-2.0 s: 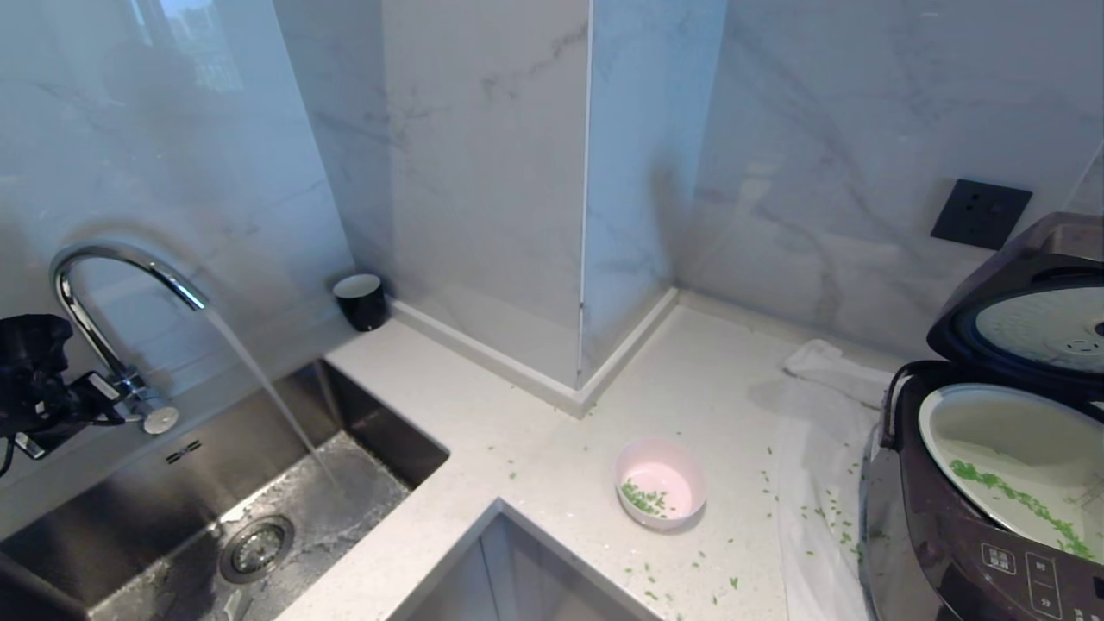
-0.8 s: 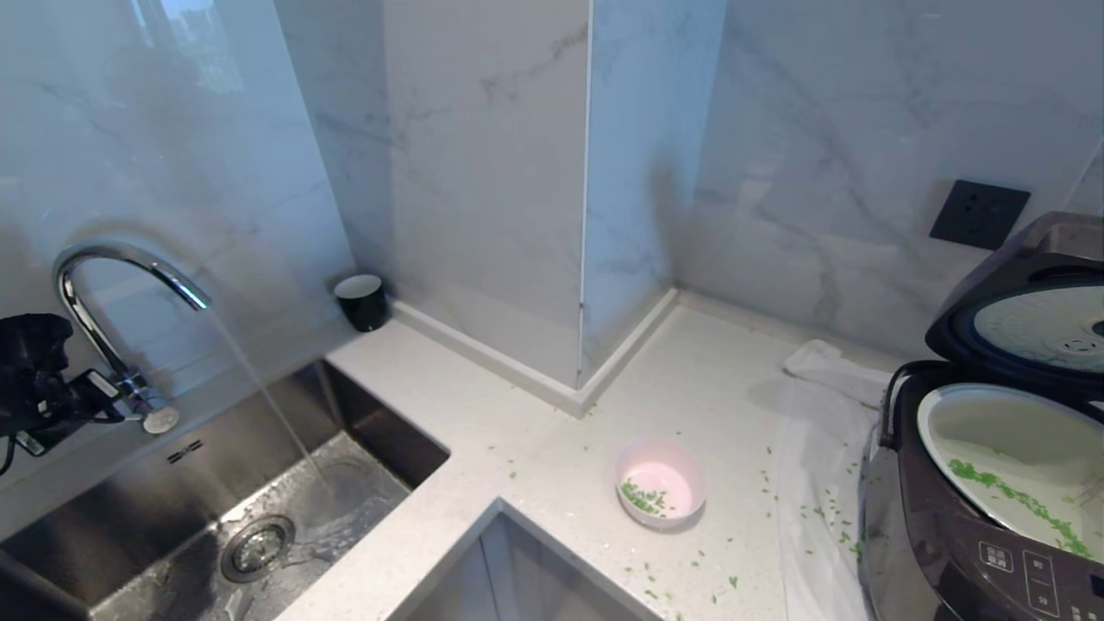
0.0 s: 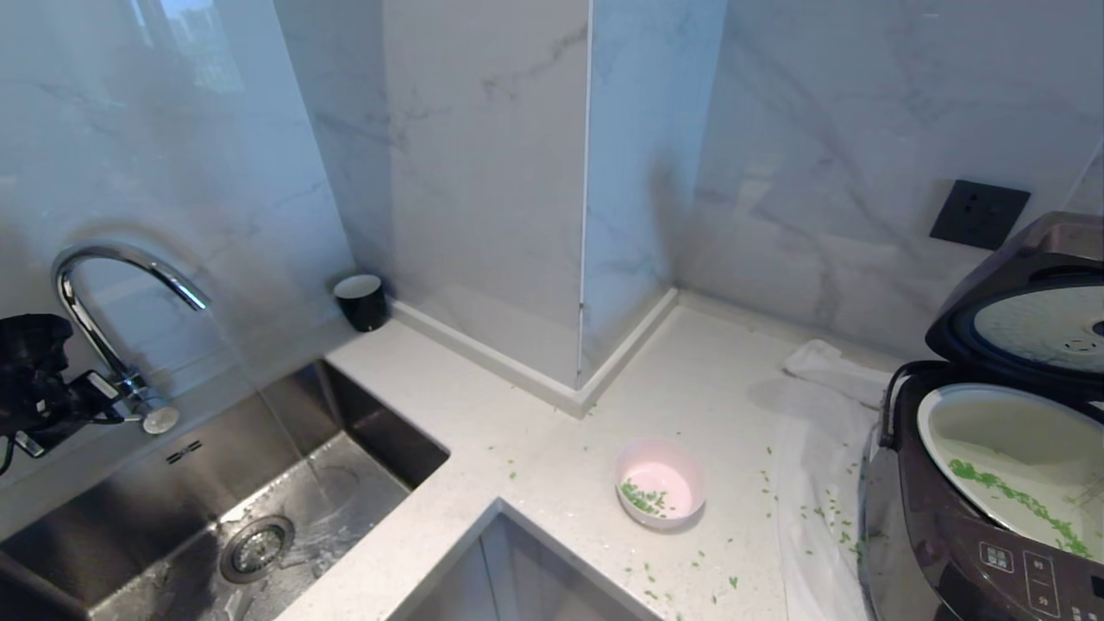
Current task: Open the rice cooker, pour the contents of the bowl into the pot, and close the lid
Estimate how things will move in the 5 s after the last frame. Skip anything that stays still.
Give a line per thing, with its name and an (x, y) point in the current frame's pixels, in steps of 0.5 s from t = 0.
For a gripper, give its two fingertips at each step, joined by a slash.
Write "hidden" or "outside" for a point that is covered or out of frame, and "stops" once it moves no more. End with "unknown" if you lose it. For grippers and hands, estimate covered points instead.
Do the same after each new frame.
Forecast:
robot's left gripper: (80, 427)/(82, 425) (61, 439)/(104, 410) (44, 447)/(109, 401) (48, 460)/(126, 406) (76, 480)/(160, 422) (133, 494)/(222, 440) (191, 467)/(279, 422) (261, 438)/(300, 422) (312, 419)/(314, 418) (368, 408)/(370, 407) (444, 392)/(446, 391)

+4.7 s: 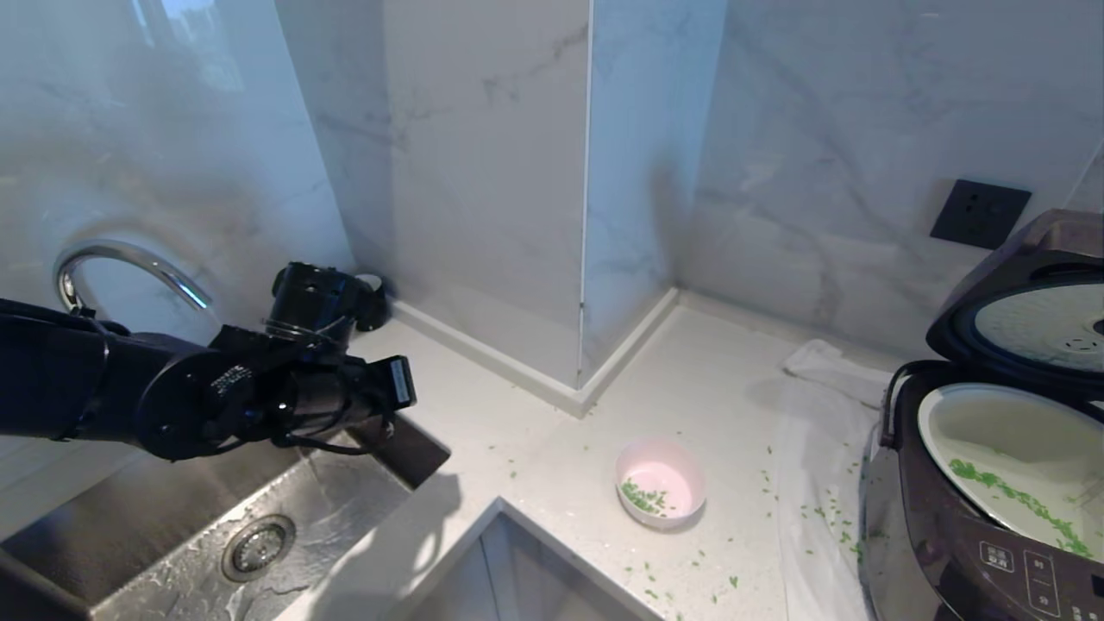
pink bowl with chopped greens: (661, 485) (661, 485) (661, 485) (661, 485) (661, 485) (661, 485) (661, 485) (661, 485) (659, 487) (648, 491) (629, 493)
robot's left gripper: (394, 399)/(396, 398) (467, 397)/(469, 397) (518, 412)/(521, 412) (595, 439)/(598, 439) (619, 462)/(647, 463) (594, 470)/(653, 471) (583, 483)/(652, 486) (582, 493)/(653, 497) (598, 496)/(634, 497) (612, 501)/(614, 501) (581, 486)/(583, 486)

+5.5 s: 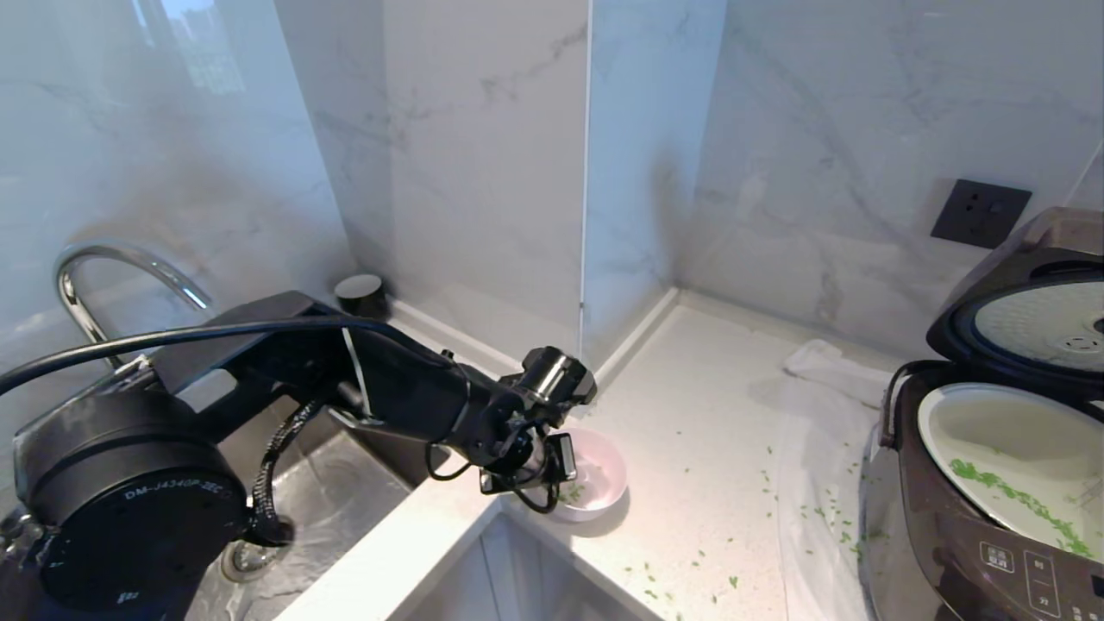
pink bowl with chopped greens: (581, 474) (509, 445) (436, 416) (371, 394) (323, 392) (290, 397) (264, 400) stops
robot's left gripper: (537, 477)/(539, 477) (474, 462)/(476, 462) (397, 436)/(399, 436) (331, 410)/(333, 409) (285, 411)/(287, 410) (245, 422)/(247, 421) (222, 427)/(224, 425) (221, 426)/(222, 425) (222, 427)/(224, 426) (228, 427)/(229, 425) (232, 428)/(233, 427)

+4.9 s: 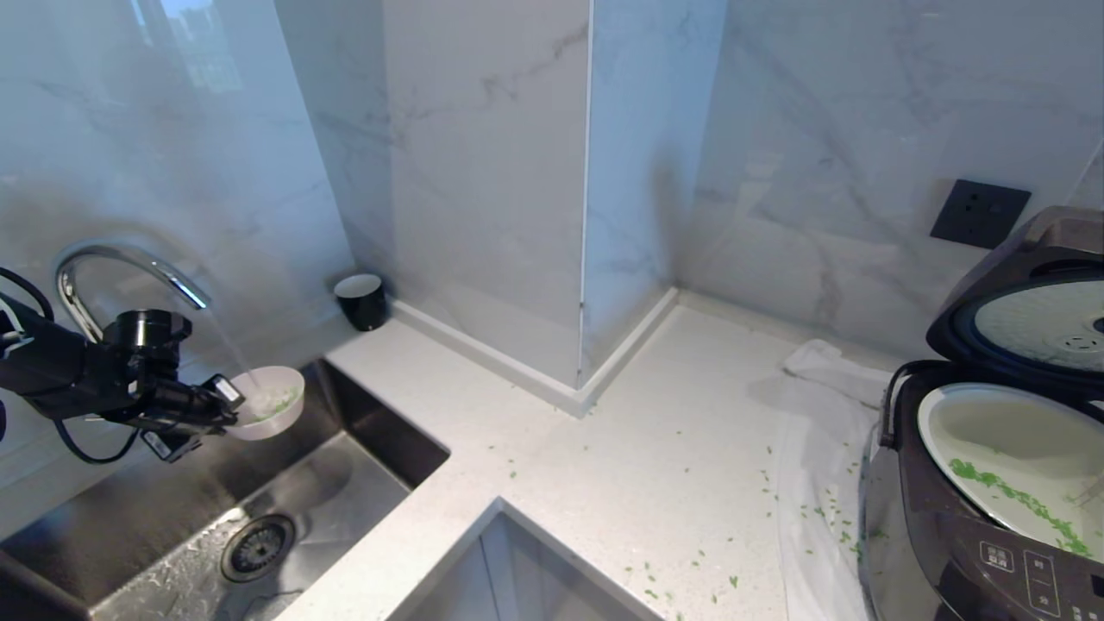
pink bowl with chopped greens: (262, 402) (264, 402) (262, 402) (264, 403) (273, 411) (306, 414) (353, 409) (418, 409) (480, 420) (539, 434) (573, 456)
robot's left gripper: (231, 428)/(233, 427) (232, 428)/(234, 427) (231, 428)/(233, 426) (231, 428)/(232, 426) (240, 436)/(242, 435) (273, 438)/(275, 437) (321, 432)/(323, 431) (387, 428)/(389, 426) (449, 434)/(451, 433) (504, 447)/(506, 446) (545, 472)/(547, 472)

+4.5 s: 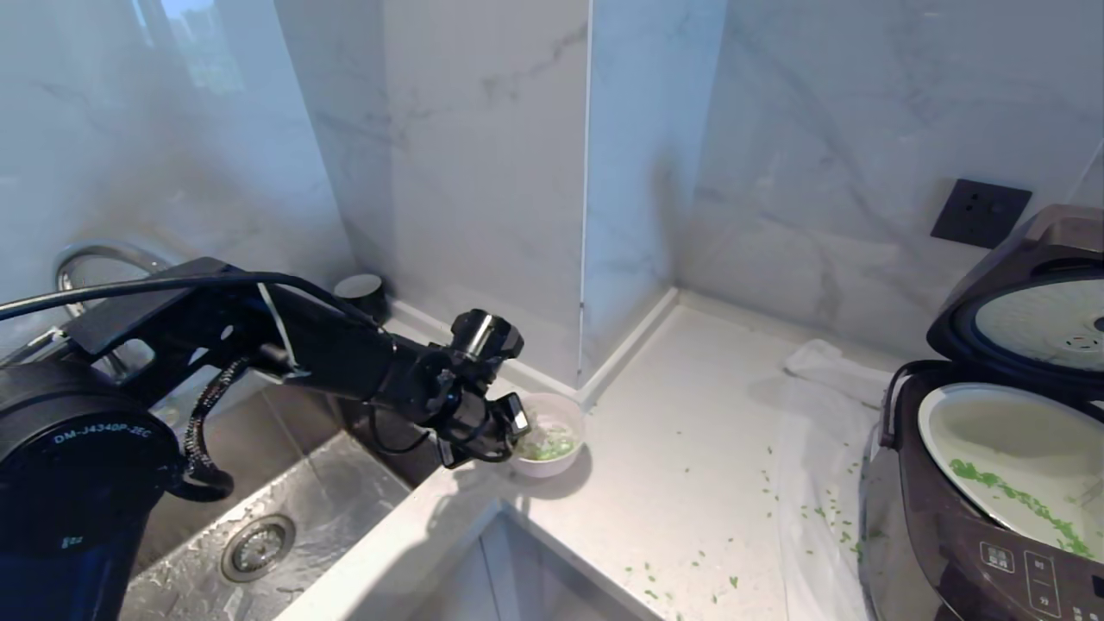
pink bowl with chopped greens: (543, 435) (575, 458) (602, 478) stops
robot's left gripper: (507, 449)/(509, 448) (546, 474)/(548, 473) (564, 482)/(566, 481) (551, 486)/(584, 477) (532, 475)/(590, 457) (521, 466)/(589, 443) (516, 465)/(589, 440) (520, 460)/(553, 448) (519, 453)/(521, 452) (480, 455)/(482, 455) (398, 453)/(400, 452)

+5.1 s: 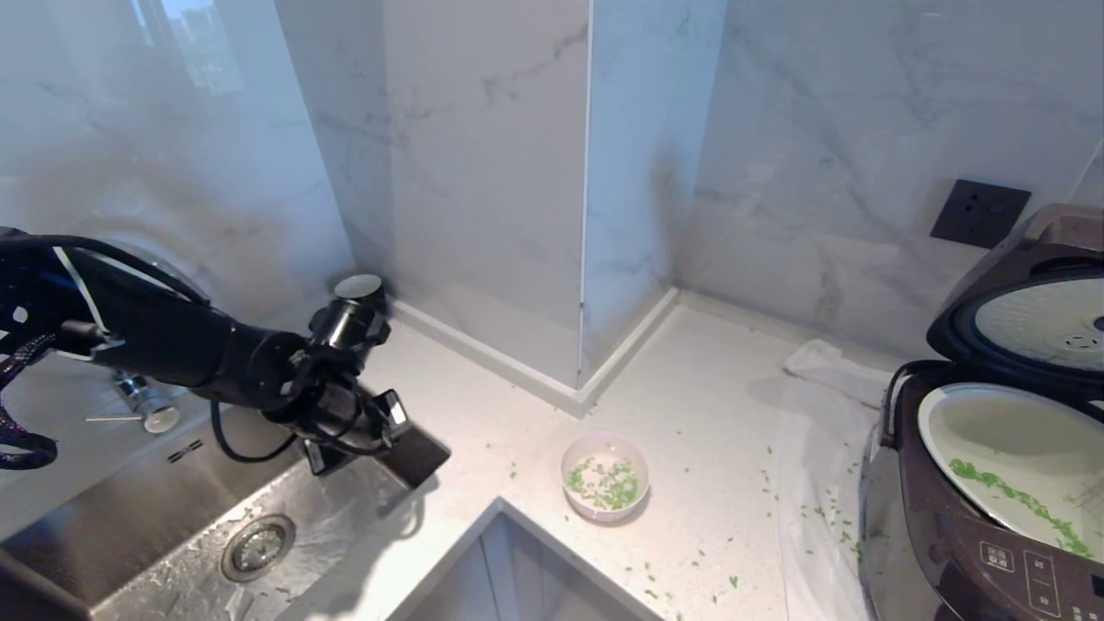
robot's left gripper: (388, 453)/(390, 452) (298, 463)/(300, 461) (191, 465)/(193, 464) (136, 465)/(138, 463) (114, 442)/(116, 440) (118, 425)/(120, 423) (116, 416)/(118, 414) (115, 417)/(116, 416) (153, 417)/(155, 415) (191, 437)/(193, 435) (192, 454)/(194, 452)

